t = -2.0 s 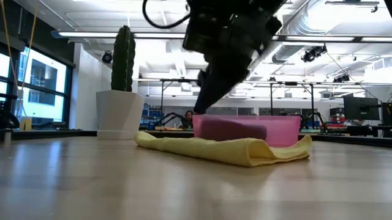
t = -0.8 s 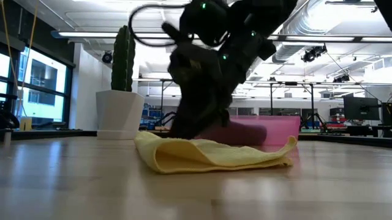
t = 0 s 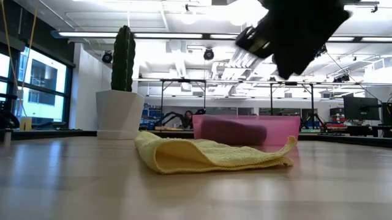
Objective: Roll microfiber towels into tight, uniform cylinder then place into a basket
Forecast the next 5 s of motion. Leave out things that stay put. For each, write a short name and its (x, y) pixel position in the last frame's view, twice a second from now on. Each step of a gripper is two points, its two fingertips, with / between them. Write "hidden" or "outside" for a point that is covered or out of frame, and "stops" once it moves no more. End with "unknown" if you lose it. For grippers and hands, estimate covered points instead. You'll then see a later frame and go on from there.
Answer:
yellow microfiber towel: (209, 155) (209, 155) (209, 155) (209, 155) (209, 155) (211, 156) (210, 155) (209, 155) (209, 155) (214, 156) (219, 158)
robot's left gripper: outside outside (121, 18)/(120, 9) (157, 71)/(148, 62) (175, 122)/(167, 121) (161, 144)/(152, 146) (180, 125)/(173, 121) (203, 100)/(207, 89) (167, 124)/(136, 136) (172, 155)/(149, 166) (167, 161)/(152, 170)
robot's right gripper: (289, 80)/(280, 83) (305, 51)/(300, 54) (288, 81)/(285, 81) (301, 94)/(289, 95) (306, 117)/(284, 113) (303, 145)/(279, 137) (302, 144)/(279, 136) (302, 144)/(279, 136) (302, 144)/(279, 136) (302, 143)/(279, 136) (290, 139)/(266, 127)

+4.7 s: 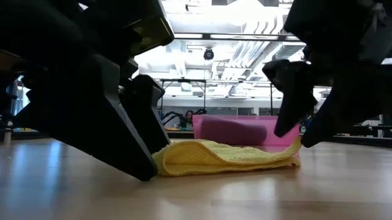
yellow microfiber towel: (217, 157) (219, 159) (219, 157) (219, 157) (218, 158) (212, 156) (184, 142) (173, 140) (171, 144) (174, 148) (179, 155)
robot's left gripper: (172, 158)/(155, 169) (163, 163)/(151, 170) (156, 166)/(146, 172) (140, 171)/(133, 175) (139, 172)/(133, 175) (137, 156)/(131, 157) (121, 125)/(117, 121) (111, 78)/(109, 70) (154, 39)/(154, 30) (171, 112)/(173, 109) (155, 155)/(156, 153)
robot's right gripper: (302, 143)/(279, 135) (304, 138)/(278, 132) (278, 86)/(262, 101) (312, 112)/(279, 113) (305, 176)/(271, 158) (300, 177)/(297, 176) (264, 142)/(263, 142) (257, 131)/(257, 131) (233, 140)/(233, 140) (240, 145)/(240, 145) (245, 134)/(236, 140)

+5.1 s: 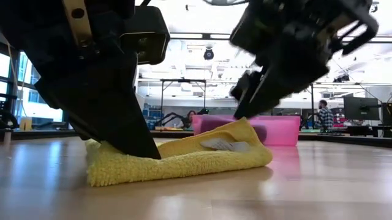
yellow microfiber towel: (179, 156) (179, 158) (176, 160) (171, 162) (167, 158) (175, 143) (159, 139) (150, 143) (141, 147) (133, 151) (132, 153)
robot's left gripper: (155, 155)/(156, 153) (154, 157)/(155, 155) (153, 158)/(154, 156) (153, 157)/(154, 155) (148, 136)/(148, 131) (152, 9)/outside (181, 49)/(180, 44) (131, 128)/(128, 127) (110, 154)/(107, 155) stops
robot's right gripper: (251, 113)/(237, 124) (257, 102)/(229, 95) (251, 167)/(226, 151) (250, 176)/(230, 164) (251, 180)/(249, 180) (255, 142)/(254, 143) (235, 160)/(235, 161) (212, 147)/(212, 148) (213, 124)/(206, 137) (204, 83)/(185, 87) (188, 129)/(174, 122)

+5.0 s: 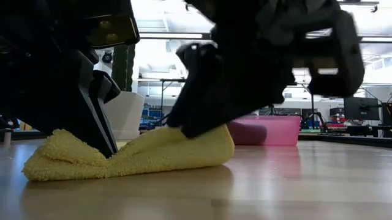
yellow microfiber towel: (132, 153) (129, 159) (128, 159) (126, 158) (129, 155) (142, 152) (154, 149) (157, 147) (158, 144) (157, 148) (158, 150)
robot's left gripper: (109, 157)/(106, 157) (109, 157)/(106, 157) (109, 156)/(106, 157) (110, 156)/(107, 157) (95, 102)/(90, 100) (115, 57)/(109, 55) (135, 124)/(132, 127) (120, 150)/(117, 152) (117, 154)/(116, 156) (121, 158)/(120, 159) (119, 160)/(119, 161)
robot's right gripper: (188, 129)/(174, 122) (213, 169)/(197, 159) (220, 189)/(197, 172) (210, 186)/(207, 183) (222, 179)/(222, 179) (206, 147)/(206, 147) (209, 145)/(209, 145) (216, 140)/(213, 149) (272, 111)/(251, 123) (237, 118)/(220, 106) (231, 151)/(217, 138)

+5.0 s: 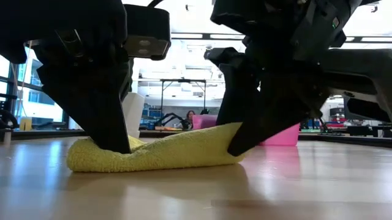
yellow microfiber towel: (158, 150) (159, 156) (157, 145) (156, 140) (148, 141) (146, 147) (149, 148) (149, 147) (147, 149) (145, 151) (149, 151)
robot's left gripper: (119, 160)/(119, 161) (116, 153)/(115, 152) (73, 129)/(71, 128) (139, 63)/(138, 62) (143, 103)/(143, 104) (111, 136)/(109, 138) (110, 149)/(109, 151) (107, 152)/(106, 154) (107, 152)/(105, 154) (106, 153)/(105, 155) (106, 144)/(104, 145)
robot's right gripper: (231, 151)/(217, 138) (231, 158)/(231, 158) (230, 138)/(230, 138) (214, 140)/(214, 140) (208, 163)/(208, 163) (205, 162)/(205, 163) (223, 113)/(217, 120) (221, 99)/(207, 97) (226, 135)/(197, 124) (205, 162)/(188, 149) (200, 161)/(199, 161)

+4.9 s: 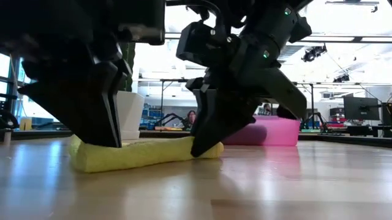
yellow microfiber towel: (145, 153) (168, 143) (179, 139) (185, 142) (187, 145) (187, 146) (183, 147) (177, 148) (171, 148) (164, 149) (162, 150)
robot's left gripper: (109, 147)/(107, 149) (91, 108)/(88, 108) (149, 63)/(148, 63) (146, 115)/(145, 116) (148, 145)/(148, 147) (125, 161)/(124, 162) stops
robot's right gripper: (199, 161)/(197, 159) (226, 158)/(225, 158) (221, 150)/(221, 150) (229, 151)/(229, 151) (230, 150)/(229, 152) (243, 99)/(231, 110) (265, 80)/(247, 80) (249, 136)/(235, 131) (231, 138)/(220, 133) (229, 143)/(207, 132) (218, 163)/(204, 152)

